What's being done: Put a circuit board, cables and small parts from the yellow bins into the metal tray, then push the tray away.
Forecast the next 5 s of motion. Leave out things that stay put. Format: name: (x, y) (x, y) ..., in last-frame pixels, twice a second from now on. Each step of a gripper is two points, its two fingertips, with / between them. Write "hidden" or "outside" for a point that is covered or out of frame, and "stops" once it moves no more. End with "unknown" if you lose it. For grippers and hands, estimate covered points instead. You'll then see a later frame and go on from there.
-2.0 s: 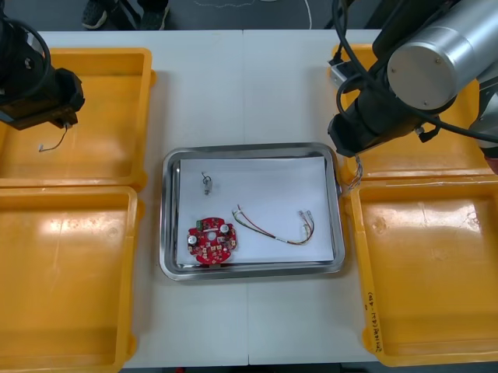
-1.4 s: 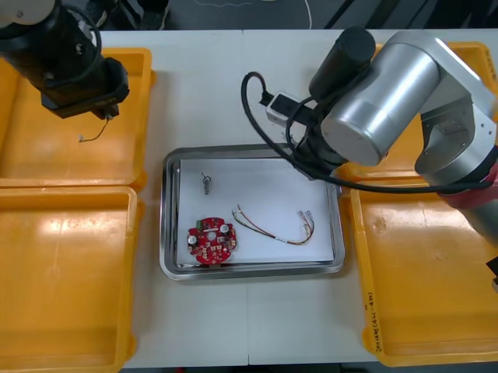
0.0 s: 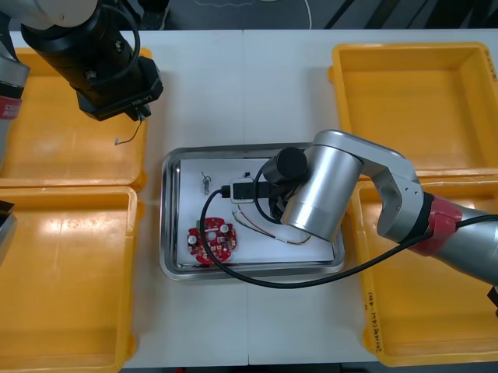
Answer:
small motor with long wire: (133, 128) (131, 127) (130, 127) (131, 128) (137, 133) (160, 145) (190, 163) (201, 183) (211, 186) (214, 189) (212, 195)
robot's left gripper: (149, 115)/(143, 117) (147, 114)/(141, 117) (146, 114)/(140, 117) (147, 115)/(140, 117) (151, 118)/(145, 121) (174, 133)/(167, 134) (209, 156)/(202, 156) (218, 177)/(212, 177) (231, 182)/(225, 182) stops
robot's right gripper: (276, 193)/(276, 192) (276, 202)/(275, 180) (284, 189)/(286, 166) (306, 166)/(311, 141) (352, 150)/(368, 131) (396, 164)/(420, 158) (411, 200)/(437, 200) (420, 218)/(447, 220) stops

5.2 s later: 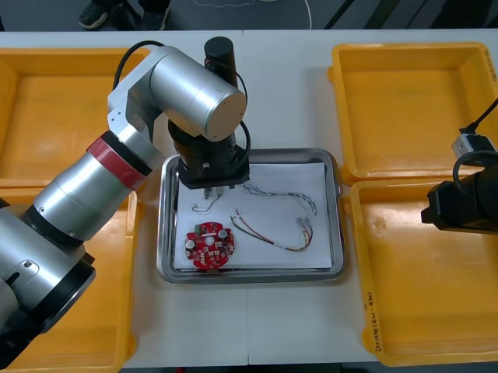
robot's left gripper: (234, 187)/(214, 189) (237, 183)/(212, 184) (215, 139)/(187, 144) (162, 122)/(134, 128) (110, 115)/(81, 124) (70, 129)/(41, 134) (47, 156)/(18, 161) (24, 184)/outside (10, 207)/outside (9, 216)/outside (8, 221)/outside
robot's right gripper: (419, 220)/(446, 222) (419, 220)/(446, 222) (415, 223)/(441, 225) (412, 225)/(438, 227) (390, 241)/(414, 237) (367, 250)/(384, 233) (343, 268)/(356, 244) (299, 271)/(308, 246) (275, 274)/(279, 248) (260, 278)/(260, 252) (253, 286)/(252, 260)

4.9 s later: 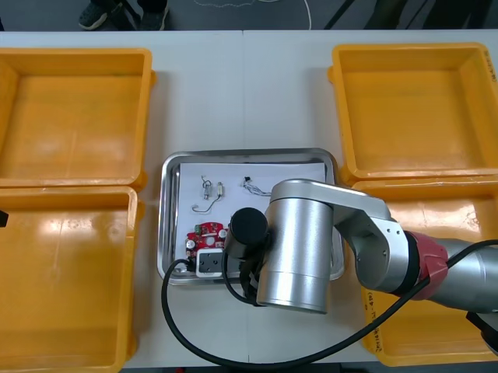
metal tray lined with white paper: (251, 216) (251, 216) (251, 216) (247, 212) (249, 204) (249, 178) (249, 154) (251, 133) (249, 113) (249, 99) (249, 89)
red circuit board: (209, 246) (209, 246) (209, 246) (208, 244) (209, 235) (209, 206) (211, 180) (214, 157) (213, 137) (214, 124) (214, 116)
red, black and yellow cable: (273, 235) (273, 235) (273, 235) (271, 230) (272, 221) (270, 196) (270, 172) (271, 150) (269, 130) (270, 116) (269, 106)
grey twisted cable: (281, 195) (281, 195) (281, 195) (275, 190) (275, 183) (279, 162) (280, 139) (280, 119) (277, 101) (277, 86) (275, 77)
small motor with long wire: (212, 197) (212, 197) (212, 197) (208, 197) (209, 190) (213, 163) (214, 140) (217, 120) (216, 102) (216, 88) (214, 79)
small motor with coiled wire: (206, 188) (206, 188) (206, 188) (202, 187) (202, 180) (208, 153) (210, 130) (213, 109) (212, 91) (212, 77) (210, 68)
robot's right gripper: (254, 285)/(254, 259) (253, 292)/(250, 266) (249, 285)/(248, 274) (248, 281)/(248, 273) (250, 271)/(250, 263) (250, 244)/(250, 236) (247, 215)/(247, 209) (252, 190)/(252, 183) (249, 168)/(249, 162) (247, 152)/(247, 146) (248, 140)/(248, 134)

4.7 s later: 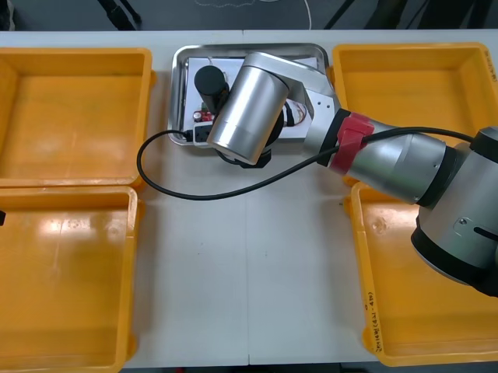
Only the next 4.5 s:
robot's right gripper: (250, 146)/(250, 140) (249, 137)/(249, 131) (252, 135)/(251, 130) (256, 144)/(254, 121) (252, 143)/(252, 118) (265, 140)/(271, 114) (315, 175)/(330, 153) (361, 205)/(384, 190) (395, 226)/(421, 219) (408, 219)/(436, 215)

